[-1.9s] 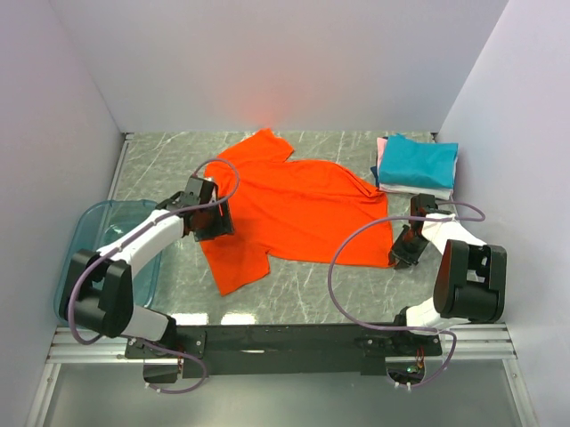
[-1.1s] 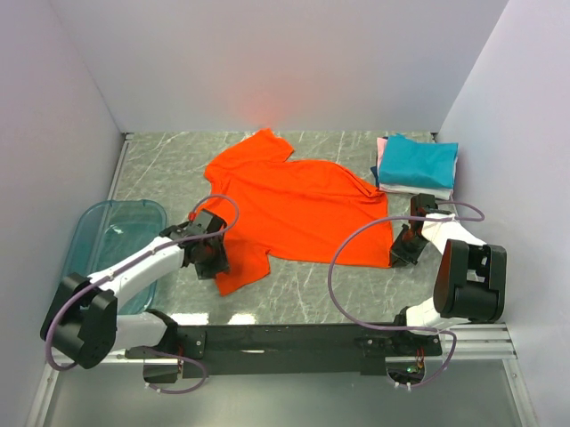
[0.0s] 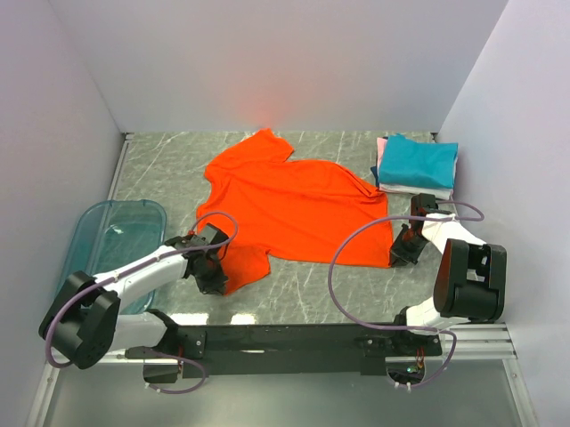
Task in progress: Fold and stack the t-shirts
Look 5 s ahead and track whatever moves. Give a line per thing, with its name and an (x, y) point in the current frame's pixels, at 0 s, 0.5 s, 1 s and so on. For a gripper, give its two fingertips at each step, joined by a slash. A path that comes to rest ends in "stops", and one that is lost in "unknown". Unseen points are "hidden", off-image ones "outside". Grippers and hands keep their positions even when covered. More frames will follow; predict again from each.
orange t-shirt: (285, 212) (284, 213) (282, 217) (281, 221) (281, 220) (283, 216) (284, 208) (286, 202) stops
robot's left gripper: (224, 292)/(224, 292) (223, 294)/(223, 294) (215, 300)/(215, 300) (210, 302)/(210, 302) (216, 283)/(216, 283) (221, 241)/(221, 241) (234, 206)/(234, 206) (238, 187)/(238, 187) (227, 178)/(227, 178) (227, 174)/(227, 174) (226, 172)/(226, 172)
robot's right gripper: (391, 264)/(391, 264) (390, 266)/(390, 266) (385, 272)/(385, 272) (382, 281)/(382, 281) (386, 279)/(386, 279) (384, 257)/(384, 257) (383, 239)/(383, 239) (387, 233)/(387, 233) (388, 226)/(388, 226) stops

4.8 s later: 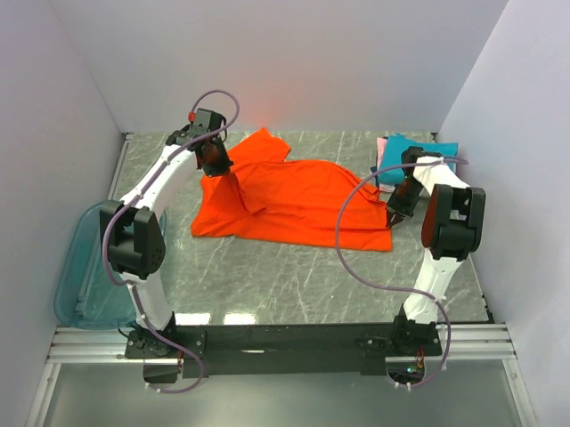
robot's left gripper: (227, 173)/(227, 173) (230, 168)/(230, 168) (227, 165)/(245, 157) (215, 208)/(232, 198) (216, 224)/(233, 214) (208, 231)/(226, 220) (204, 230)/(223, 221) (215, 206)/(235, 198) (239, 221)/(257, 215) (246, 217)/(259, 213) (256, 210)/(258, 209)
robot's right gripper: (389, 227)/(389, 227) (389, 221)/(389, 221) (386, 208)/(393, 211) (374, 225)/(380, 228) (375, 241)/(381, 244) (381, 244)/(387, 247) (386, 246)/(392, 248) (383, 245)/(390, 247) (380, 231)/(387, 233) stops

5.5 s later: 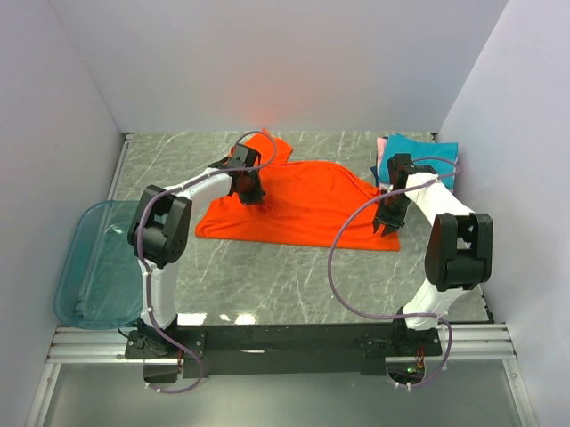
orange t-shirt: (291, 199) (291, 199) (291, 199) (291, 199) (291, 199) (291, 199) (291, 199) (289, 206) (286, 224) (284, 246) (283, 251)
robot's left gripper: (264, 202)/(264, 202) (268, 199)/(268, 199) (272, 196)/(272, 196) (275, 195)/(279, 194) (281, 191)/(296, 183) (262, 179)/(278, 171) (240, 216)/(258, 208) (234, 224)/(252, 216) (222, 248)/(241, 239) (213, 270)/(232, 259) (206, 282)/(227, 270)
robot's right gripper: (376, 232)/(382, 235) (374, 234)/(381, 236) (374, 234)/(380, 236) (373, 234)/(380, 236) (372, 234)/(379, 236) (369, 216)/(376, 218) (363, 222)/(369, 224) (362, 233)/(368, 235) (361, 258)/(367, 260) (359, 281)/(365, 283) (362, 285)/(368, 288)

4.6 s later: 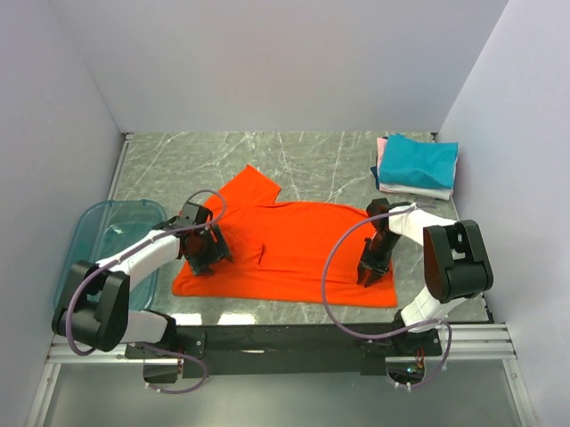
robot's left gripper: (213, 272)/(232, 260) (205, 282)/(226, 270) (214, 242)/(235, 230) (221, 220)/(242, 209) (224, 217)/(244, 207) (226, 217)/(246, 207) (227, 217)/(247, 207) (227, 217)/(247, 206) (239, 183)/(255, 176) (240, 171)/(251, 167) (243, 170)/(252, 167)
robot's right gripper: (360, 282)/(365, 285) (363, 284)/(369, 287) (375, 233)/(382, 235) (389, 225)/(394, 227) (385, 213)/(390, 215) (383, 219)/(388, 221) (382, 222)/(387, 224) (383, 225)/(383, 225) stops

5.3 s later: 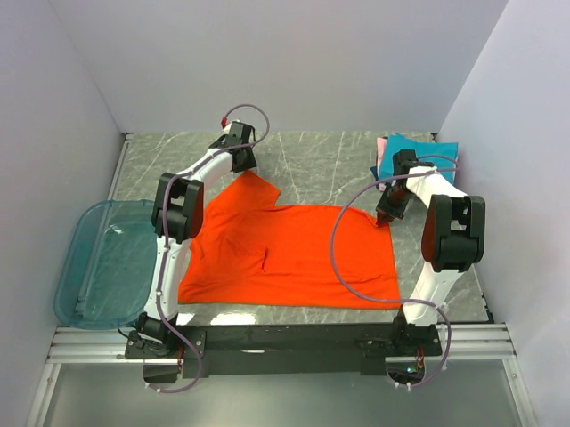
orange t-shirt: (283, 251) (283, 251) (284, 247) (286, 236) (287, 234) (288, 240) (289, 245) (289, 250) stops
robot's left gripper: (244, 169)/(252, 166) (247, 169)/(247, 169) (248, 165)/(248, 165) (251, 142)/(251, 142) (244, 161)/(244, 161) (241, 189)/(241, 189) (233, 209)/(233, 209) (223, 213)/(223, 213) (216, 222)/(216, 222) (212, 226)/(212, 226) (210, 232)/(210, 232)
robot's right gripper: (379, 224)/(379, 224) (378, 223)/(378, 223) (379, 212)/(379, 212) (382, 203)/(382, 203) (384, 201)/(384, 201) (383, 216)/(383, 216) (385, 224)/(385, 224) (385, 228)/(385, 228) (389, 234)/(389, 234) (391, 250)/(391, 250) (392, 252)/(394, 253)

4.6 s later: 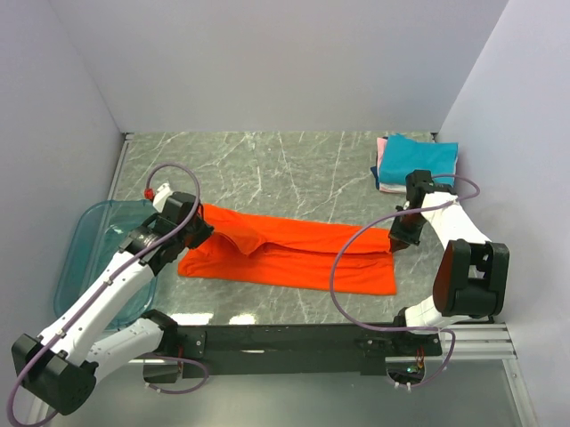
robot's left gripper: (211, 228)/(211, 228) (212, 234)/(212, 234) (213, 243)/(213, 243) (212, 248)/(212, 248) (210, 252)/(210, 252) (209, 254)/(209, 254) (208, 253)/(208, 253) (207, 253)/(207, 253) (207, 255)/(207, 255) (209, 262)/(209, 262) (204, 269)/(217, 262)
robot's right gripper: (392, 250)/(392, 250) (387, 248)/(400, 254) (328, 232)/(339, 235) (252, 254)/(262, 254) (248, 267)/(259, 266) (241, 267)/(252, 266) (244, 265)/(248, 265) (247, 265)/(247, 265) (249, 263)/(249, 263) (254, 264)/(254, 264) (256, 267)/(262, 266)

